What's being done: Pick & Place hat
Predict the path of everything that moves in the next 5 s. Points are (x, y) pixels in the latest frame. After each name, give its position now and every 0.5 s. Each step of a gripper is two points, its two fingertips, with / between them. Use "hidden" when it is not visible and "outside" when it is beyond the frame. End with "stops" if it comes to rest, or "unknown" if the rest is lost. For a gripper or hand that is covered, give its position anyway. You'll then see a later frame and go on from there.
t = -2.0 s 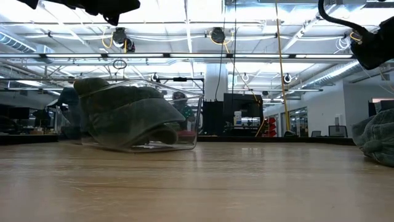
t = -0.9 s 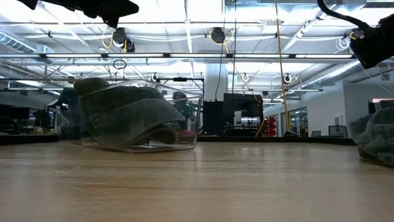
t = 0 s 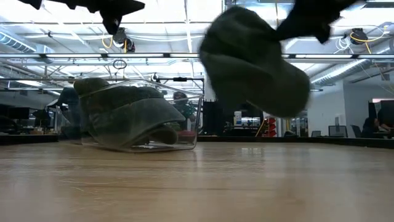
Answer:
dark green baseball cap: (252, 64) (215, 36) (208, 33) (226, 28) (244, 24) (259, 20) (263, 18) (256, 19) (249, 19) (243, 21) (241, 26)
robot's left gripper: (145, 5)/outside (166, 16)/outside (173, 14)/outside (173, 9)/outside outside (213, 7)/outside (225, 0)/outside outside outside outside outside
robot's right gripper: (270, 42)/(270, 42) (236, 15)/(236, 15) (229, 14)/(229, 14) (229, 14)/(229, 14) (247, 7)/(247, 7) outside outside outside outside stops

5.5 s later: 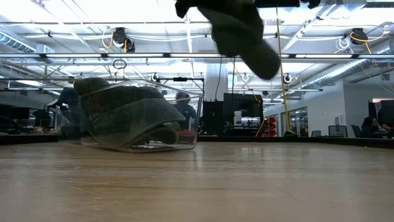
dark green baseball cap: (239, 31) (179, 51) (154, 30) (142, 45) (132, 59) (131, 70) (130, 81) stops
robot's left gripper: (223, 1)/outside (184, 14)/(184, 13) outside (145, 0)/outside (141, 35)/(140, 34) (136, 68)/(135, 67) (129, 84)/(128, 83) (135, 71)/(133, 68) (131, 67)/(127, 64) (130, 30)/(126, 24) outside
robot's right gripper: (256, 5)/(257, 5) outside stops

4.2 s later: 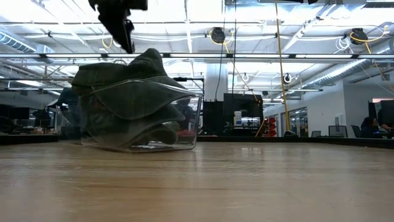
robot's left gripper: (132, 55)/(128, 52) (128, 13)/(125, 5) outside outside outside outside (111, 3)/outside (107, 25)/(106, 17) (102, 41)/(102, 34) (96, 49)/(97, 43) (96, 55)/(96, 49)
robot's right gripper: outside outside outside outside outside outside outside outside (243, 26)/(250, 38) (277, 26)/(279, 41) (288, 28)/(289, 44)

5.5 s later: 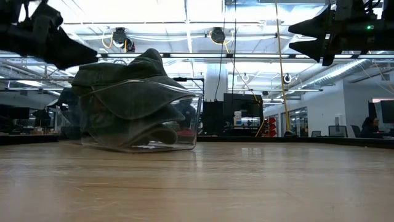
robot's left gripper: (100, 59)/(99, 54) (105, 71)/(103, 65) (107, 75)/(104, 71) (106, 72)/(98, 66) stops
robot's right gripper: (288, 29)/(289, 44) (288, 29)/(289, 44) (288, 30)/(289, 45) (289, 39)/(291, 51) (307, 38)/(304, 49) (318, 41)/(307, 50) (311, 50)/(306, 58) (311, 60)/(306, 65) (310, 60)/(305, 70) (304, 66)/(303, 76) (304, 68)/(296, 81)

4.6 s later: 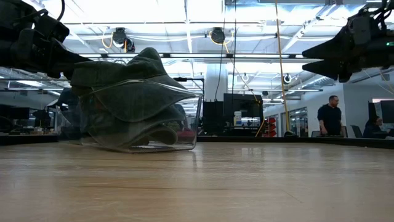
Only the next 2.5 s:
robot's right gripper: (302, 68)/(303, 77) (303, 69)/(296, 81) (296, 80)/(297, 86) stops

